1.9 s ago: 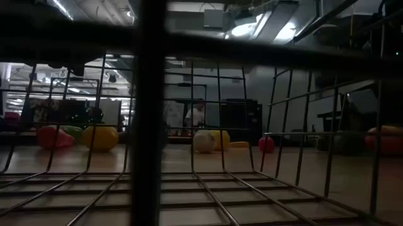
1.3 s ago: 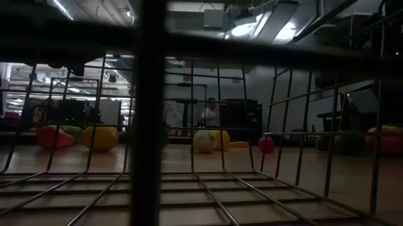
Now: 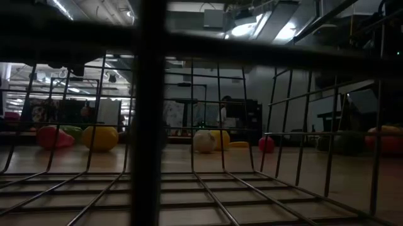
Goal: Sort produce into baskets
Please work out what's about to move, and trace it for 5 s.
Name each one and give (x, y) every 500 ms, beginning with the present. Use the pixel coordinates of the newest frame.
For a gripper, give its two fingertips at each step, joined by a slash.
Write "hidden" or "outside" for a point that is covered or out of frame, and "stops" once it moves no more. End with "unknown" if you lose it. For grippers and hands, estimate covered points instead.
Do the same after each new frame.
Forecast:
right gripper: (296, 48)/(302, 49) (296, 48)/(302, 49) (296, 48)/(302, 49) (296, 48)/(302, 49) (296, 48)/(302, 49) (296, 48)/(303, 49) (306, 54)/(319, 54) (335, 77)/(361, 77) (356, 97)/(389, 95) (361, 105)/(398, 102) (361, 113)/(400, 110)

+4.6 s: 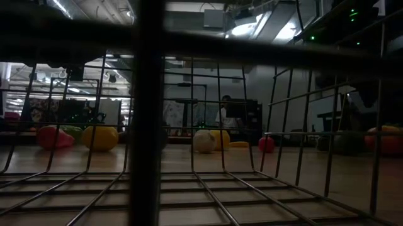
large red-orange fruit: (386, 141) (386, 141) (386, 141) (386, 141) (389, 142) (390, 142) (390, 142) (376, 128) (341, 84) (306, 39) (270, 18)
right gripper: (362, 107)/(399, 104) (361, 114)/(400, 111) (359, 121)/(400, 119) (359, 132)/(401, 131) (366, 141)/(401, 140) (370, 144)/(399, 143) (370, 144)/(399, 143) (368, 127)/(385, 124) (333, 80)/(353, 80) (298, 32)/(321, 36) (264, 4)/(284, 14)

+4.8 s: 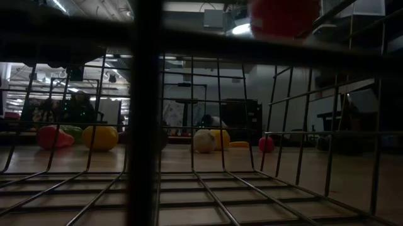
large red-orange fruit: (285, 13) (248, 27) (212, 42) (183, 51) (183, 37) (185, 39) (189, 50) (189, 40) (187, 19) (181, 6) (174, 10)
black wire basket: (186, 126) (188, 118) (190, 110) (191, 107) (183, 123) (181, 127) stops
right gripper: (277, 3)/(302, 9) (244, 7)/(256, 21) (212, 10)/(210, 32) (186, 11)/(173, 39) (188, 2)/(173, 27) (190, 0)/(175, 27) (194, 3)/(178, 31) (194, 1)/(178, 25) outside outside outside

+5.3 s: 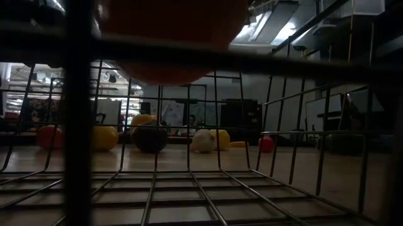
large red-orange fruit: (173, 11) (130, 49) (88, 86) (54, 116) stops
dark green vegetable: (346, 143) (346, 143) (346, 143) (346, 143) (346, 143) (346, 143) (346, 143) (346, 143) (323, 124) (273, 56) (255, 10)
right gripper: outside outside outside (284, 48)/(295, 28) (306, 86)/(321, 75) (327, 124)/(347, 122) (336, 146)/(356, 148) (338, 148)/(354, 151) (316, 128)/(330, 131) (270, 61)/(282, 62) (252, 17)/(266, 23)

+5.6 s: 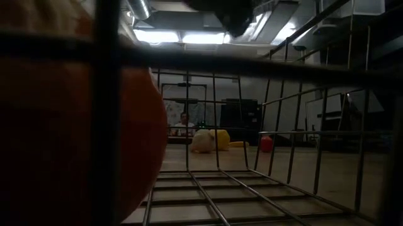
large red-orange fruit: (54, 116) (54, 116) (55, 116) (82, 118) stops
dark green vegetable: (208, 0) (181, 22) (179, 22) hidden hidden hidden hidden hidden hidden hidden hidden
black wire basket: (181, 129) (181, 129) (181, 129) (195, 131) stops
left gripper: (105, 52)/(101, 50) (105, 52)/(101, 50) (105, 52)/(101, 50) (105, 52)/(101, 50) (105, 52)/(101, 50) (105, 52)/(101, 50) (123, 56)/(104, 53) (148, 82)/(113, 78) (139, 110)/(98, 107) (126, 129)/(85, 126) (120, 138)/(82, 137)
right gripper: (205, 8)/(217, 0) (176, 35)/(186, 13) (173, 35)/(184, 13) (161, 50)/(167, 0) (174, 28)/(185, 0) (196, 17)/(211, 0) (221, 50)/(217, 33) (234, 63)/(224, 58) stops

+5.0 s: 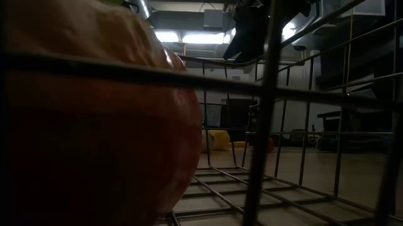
left gripper: (120, 138)/(82, 137) (118, 140)/(83, 138) (117, 141)/(85, 140) (117, 139)/(85, 138) (120, 129)/(88, 128) (128, 106)/(95, 105) (137, 83)/(102, 83) (121, 55)/(83, 55) (79, 44)/(42, 44) (55, 46)/(16, 46) (50, 50)/(9, 50)

